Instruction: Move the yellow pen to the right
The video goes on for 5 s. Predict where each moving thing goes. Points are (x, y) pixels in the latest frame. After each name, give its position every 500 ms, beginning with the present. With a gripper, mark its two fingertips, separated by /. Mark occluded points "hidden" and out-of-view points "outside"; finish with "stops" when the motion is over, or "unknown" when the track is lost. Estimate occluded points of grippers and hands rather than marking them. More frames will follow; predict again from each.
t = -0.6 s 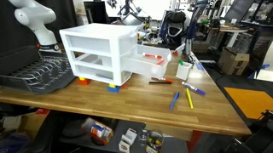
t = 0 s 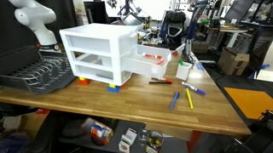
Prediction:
yellow pen: (189, 98) (189, 98) (189, 98) (189, 98) (189, 98) (189, 98) (189, 98) (189, 98) (190, 98) (200, 97) (210, 95)
gripper: outside (253, 52)/(252, 53) (243, 56)/(240, 57) (218, 78)/(206, 81) (210, 97)/(197, 101) (209, 97)/(195, 101) (201, 99)/(187, 101) (198, 98)/(184, 100) (194, 98)/(187, 99) (191, 99)/(189, 99) (209, 97)/(207, 97)

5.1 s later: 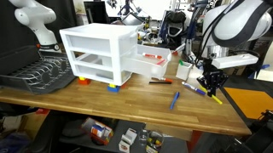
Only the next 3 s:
yellow pen: (211, 95) (209, 87) (207, 78) (204, 75) (200, 79) (198, 80) (198, 80)
gripper: (212, 95)/(210, 95) (216, 83)/(214, 83) (207, 76)/(206, 76) (205, 76)/(203, 76) (206, 78)/(201, 78) (210, 77)/(197, 77) (229, 82)/(211, 82)

